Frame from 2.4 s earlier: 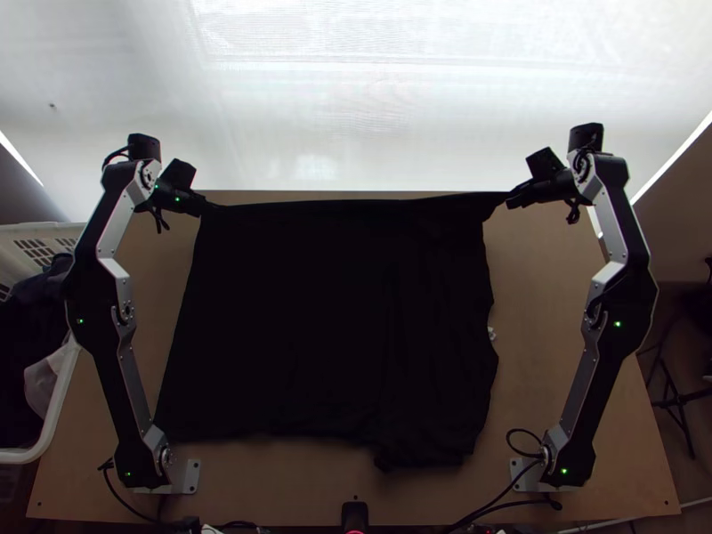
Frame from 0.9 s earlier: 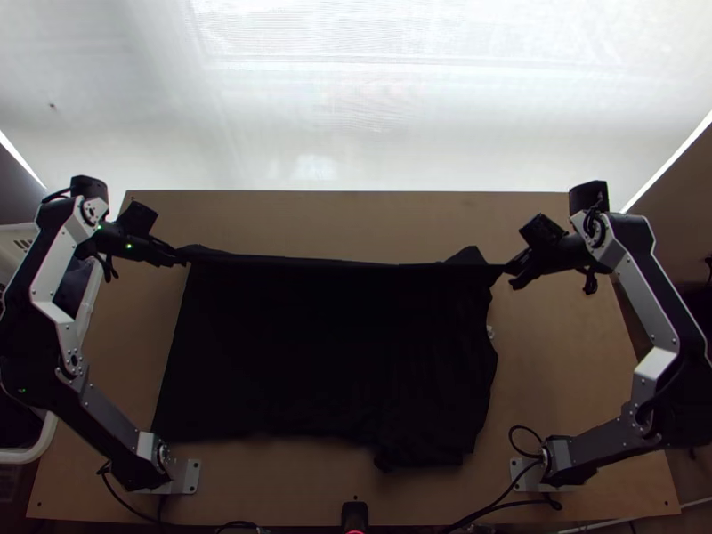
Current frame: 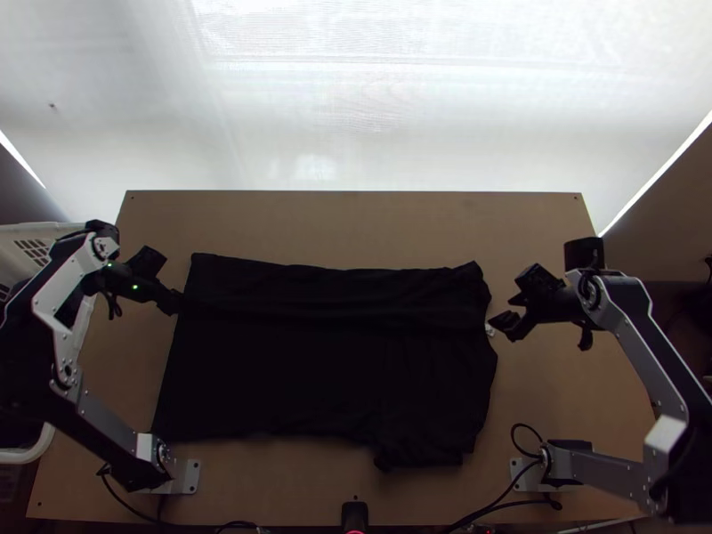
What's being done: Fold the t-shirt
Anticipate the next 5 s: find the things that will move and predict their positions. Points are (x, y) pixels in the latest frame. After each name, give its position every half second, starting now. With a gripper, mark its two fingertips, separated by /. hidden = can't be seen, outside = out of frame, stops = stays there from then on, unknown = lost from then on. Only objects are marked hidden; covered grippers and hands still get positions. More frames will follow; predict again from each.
robot's left gripper: (176, 300)/(195, 311) (151, 332)/(166, 369) (161, 379)/(167, 420) (154, 406)/(173, 434) (163, 384)/(189, 386) (148, 411)/(175, 413) (150, 427)/(175, 430) (165, 427)/(179, 429) (169, 426)/(169, 426) (154, 410)/(154, 410) (150, 406)/(150, 406)
robot's right gripper: (487, 324)/(508, 303) (470, 415)/(484, 372) (476, 470)/(470, 420) (474, 475)/(461, 427) (469, 470)/(457, 421) (467, 467)/(456, 417) (466, 462)/(455, 413) (466, 458)/(456, 408) (467, 453)/(457, 403) (468, 481)/(449, 430) (454, 469)/(435, 424)

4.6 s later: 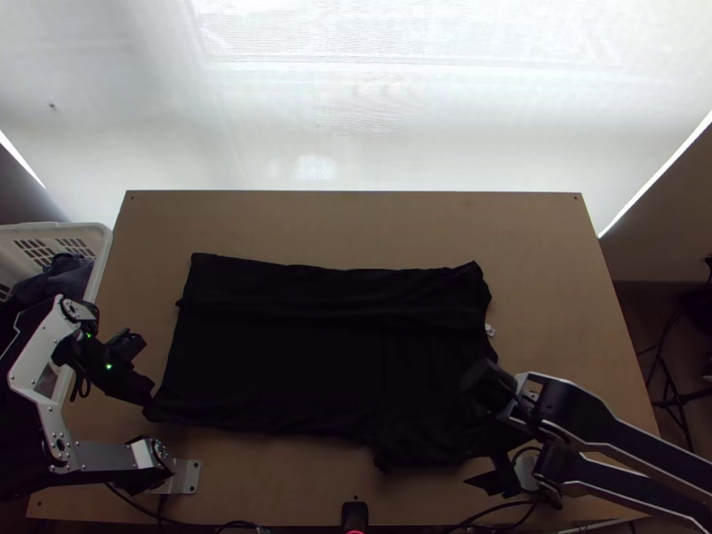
black t-shirt: (333, 354) (333, 353) (333, 352) (333, 351) (334, 346) (334, 333) (333, 320) (333, 315) (335, 311) stops
robot's left gripper: (153, 408)/(153, 408) (149, 404)/(149, 404) (146, 400)/(146, 400) (144, 399)/(144, 399) (135, 374)/(135, 374) (129, 335)/(129, 335) (114, 336)/(114, 336) (136, 305)/(136, 305) (163, 269)/(163, 269) (181, 270)/(181, 270) (164, 267)/(188, 270)
robot's right gripper: (465, 485)/(445, 435) (455, 468)/(436, 424) (455, 461)/(442, 430) (460, 455)/(451, 435) (448, 420)/(448, 420) (463, 381)/(463, 381) (474, 368)/(474, 368) (476, 329)/(476, 329) (483, 293)/(483, 293) (480, 286)/(480, 286) (471, 280)/(494, 247)

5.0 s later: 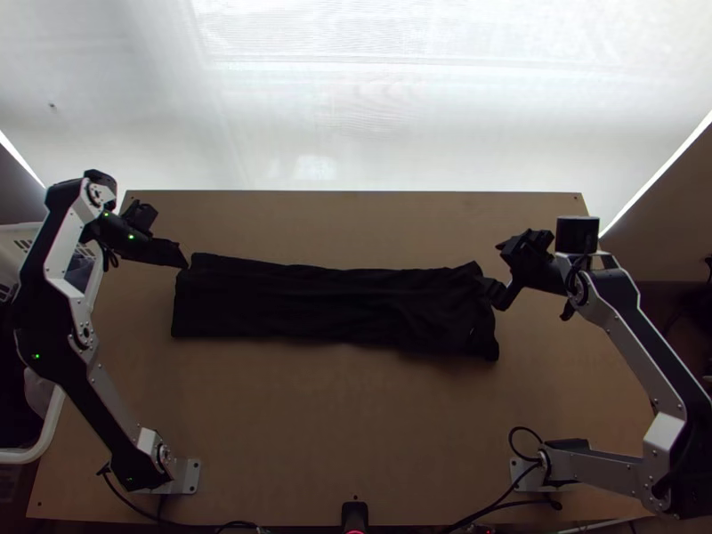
black t-shirt: (337, 307) (337, 307) (337, 307) (337, 307) (337, 307) (337, 307) (338, 306) (343, 301) (361, 299) (389, 302) (407, 304)
robot's left gripper: (164, 267)/(188, 270) (141, 296)/(161, 292) (166, 308)/(174, 295) (165, 310)/(174, 298) (173, 305)/(185, 296) (189, 298)/(202, 292) (212, 293)/(212, 293) (214, 257)/(214, 257) (283, 270)/(283, 271) (360, 273)/(360, 273) (424, 273)/(424, 273)
robot's right gripper: (471, 280)/(494, 247) (398, 303)/(411, 266) (344, 319)/(351, 283) (316, 325)/(321, 290) (314, 331)/(321, 298) (314, 331)/(321, 299) (313, 329)/(321, 298) (319, 315)/(329, 283) (391, 265)/(411, 227) (446, 276)/(473, 240) (467, 298)/(497, 267)

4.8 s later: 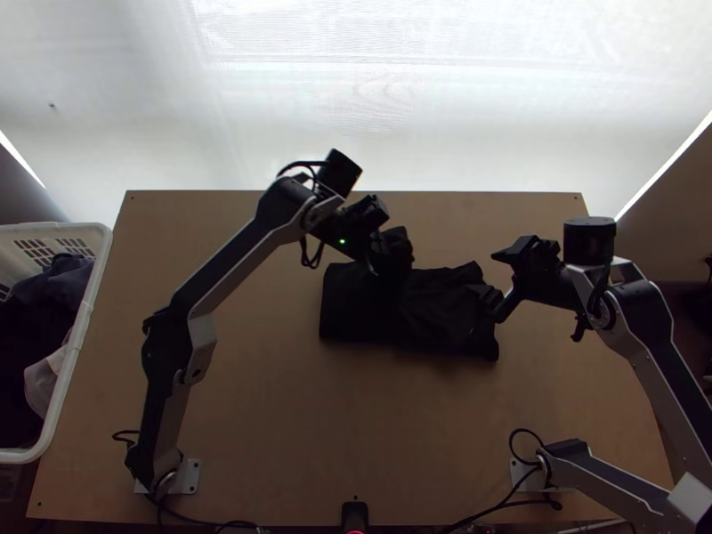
black t-shirt: (405, 304) (411, 306) (418, 308) (423, 309) (423, 309) (423, 309) (424, 310) (426, 311) stops
robot's left gripper: (402, 272)/(403, 272) (454, 284)/(454, 285) (470, 299)/(474, 317) (466, 275)/(475, 302) (368, 264)/(380, 290) (330, 246)/(344, 277) (315, 241)/(330, 273) (313, 233)/(329, 266) (310, 226)/(326, 261) (297, 233)/(314, 269) (292, 229)/(308, 265)
robot's right gripper: (462, 288)/(491, 256) (479, 304)/(512, 274) (499, 317)/(536, 287) (497, 325)/(533, 294) (438, 317)/(462, 289) (409, 323)/(431, 300) (439, 320)/(464, 297) (475, 340)/(503, 316) (498, 325)/(528, 314) (515, 293)/(530, 304) (494, 315)/(517, 310)

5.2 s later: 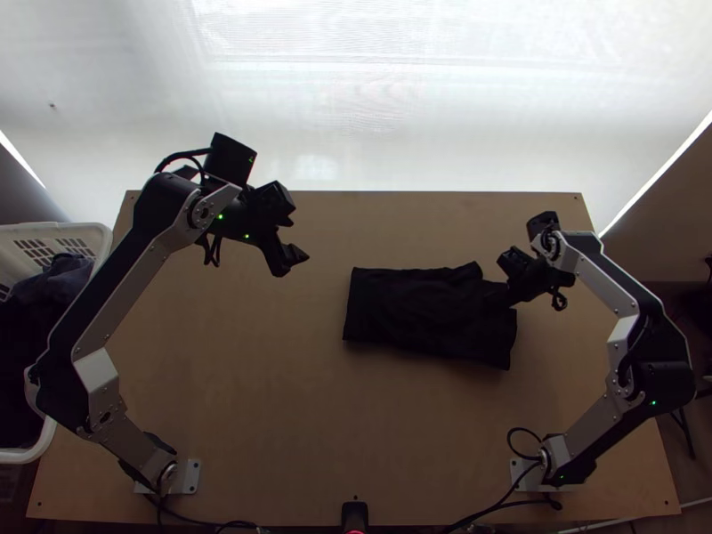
black t-shirt: (429, 314) (429, 314) (429, 314) (429, 314) (429, 314) (434, 300) (467, 267) (502, 246) (537, 234) stops
robot's left gripper: (291, 227)/(308, 262) (289, 223)/(307, 259) (290, 219)/(307, 254) (288, 218)/(305, 254) (287, 216)/(304, 252) (285, 214)/(302, 250) (281, 211)/(299, 247) (266, 209)/(285, 245) (257, 206)/(276, 242) (239, 179)/(267, 213) (93, 141)/(154, 165)
robot's right gripper: (485, 315)/(512, 302) (484, 301)/(513, 291) (487, 297)/(507, 300) (492, 298)/(509, 303) (467, 303)/(483, 307) (457, 301)/(458, 301) (484, 256)/(485, 255) (542, 225)/(544, 224) (566, 227)/(576, 223) (595, 180)/(638, 167) (587, 148)/(653, 131)

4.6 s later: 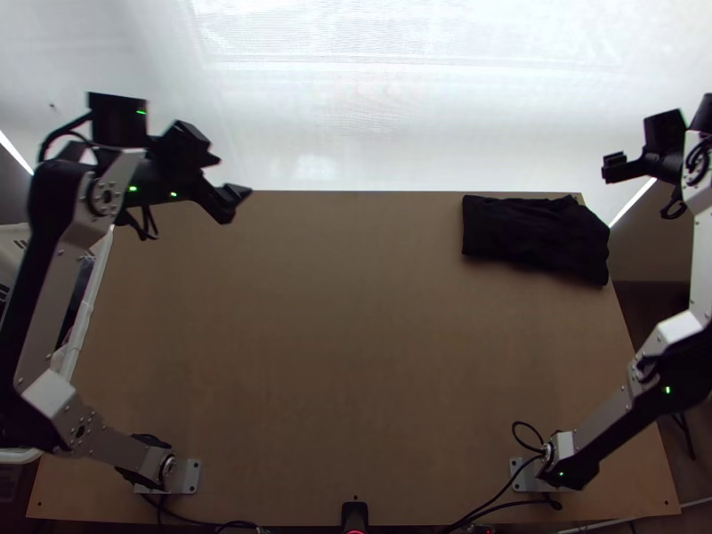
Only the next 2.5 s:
robot's left gripper: (220, 162)/(253, 194) (70, 160)/(135, 181) (90, 288)/(150, 298) (162, 310)/(206, 326) (189, 330)/(224, 355) (191, 332)/(225, 358)
robot's right gripper: (602, 158)/(651, 144) (581, 164)/(650, 144) (542, 295)/(603, 280) (482, 344)/(523, 318) (476, 387)/(500, 352) (487, 391)/(511, 357)

